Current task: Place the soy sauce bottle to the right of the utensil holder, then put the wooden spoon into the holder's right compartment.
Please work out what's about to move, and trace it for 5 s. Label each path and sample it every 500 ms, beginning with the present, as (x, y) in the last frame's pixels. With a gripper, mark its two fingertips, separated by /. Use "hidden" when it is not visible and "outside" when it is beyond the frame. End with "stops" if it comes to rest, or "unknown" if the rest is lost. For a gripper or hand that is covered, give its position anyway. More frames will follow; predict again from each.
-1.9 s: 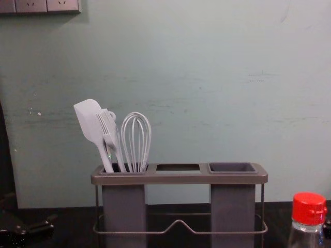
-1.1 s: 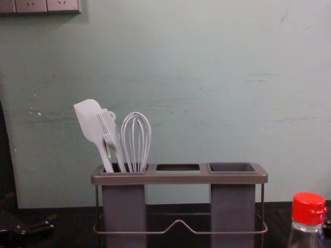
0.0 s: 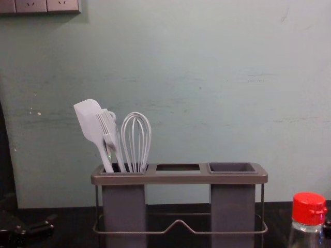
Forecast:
soy sauce bottle with red cap: (307, 227) (307, 227) (307, 227) (307, 227) (307, 227) (307, 227) (307, 227) (307, 227) (313, 223) (321, 218) (323, 212)
robot's right gripper: (321, 221)/outside outside outside outside (296, 179)/outside (275, 210)/(312, 188) (272, 217)/(310, 195) (273, 216)/(307, 197) (285, 209)/(302, 200) (311, 177)/(325, 170) (316, 165)/(330, 159)

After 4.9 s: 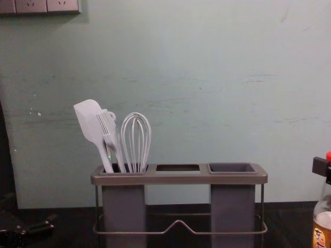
soy sauce bottle with red cap: (325, 213) (313, 211) (300, 211) (290, 210) (284, 210) stops
robot's right gripper: (317, 165)/outside (301, 166)/(314, 162) (286, 168)/(300, 165) (274, 166)/(287, 163) (269, 164)/(282, 161) (267, 151)/(296, 144) (270, 151)/(306, 139) (233, 224)/(268, 197) outside outside outside

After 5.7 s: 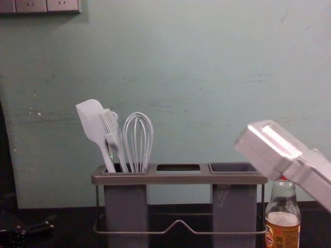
wooden spoon: hidden hidden hidden hidden hidden hidden (227, 215) (265, 165) (265, 124) (226, 103) (208, 88)
robot's right gripper: outside outside outside outside outside outside (199, 233)/(235, 202) (220, 147)/(258, 121) (221, 96)/(260, 70) (189, 82)/(222, 61) (173, 69)/(204, 50)

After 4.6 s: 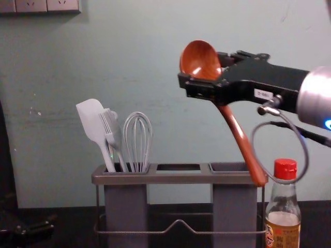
wooden spoon: (218, 99) (205, 86) (204, 101) (211, 128) (216, 145) (219, 152) (219, 157) (218, 162) stops
robot's right gripper: (183, 80)/(216, 60) (173, 67)/(204, 49) (174, 79)/(206, 63) (183, 107)/(214, 93) (189, 126)/(221, 111) (192, 130)/(224, 116) (196, 125)/(234, 108) (201, 140)/(241, 120) (225, 192)/(270, 167) (281, 227)/(328, 202) outside

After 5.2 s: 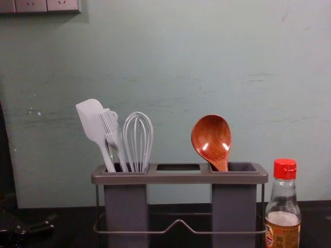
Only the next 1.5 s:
robot's right gripper: outside (322, 215)/outside stops

